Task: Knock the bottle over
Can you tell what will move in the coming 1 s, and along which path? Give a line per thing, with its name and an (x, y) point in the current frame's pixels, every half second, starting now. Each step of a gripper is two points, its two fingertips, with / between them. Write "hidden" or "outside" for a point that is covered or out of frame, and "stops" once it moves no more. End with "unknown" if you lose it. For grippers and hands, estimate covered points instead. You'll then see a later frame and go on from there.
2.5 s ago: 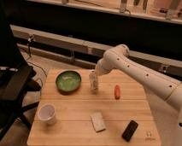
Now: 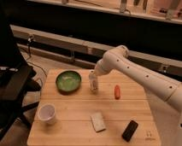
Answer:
clear plastic bottle: (94, 82) (93, 82) (88, 83)
robot's right gripper: (96, 76)/(94, 72) (95, 75)/(93, 72) (91, 75)/(88, 72)

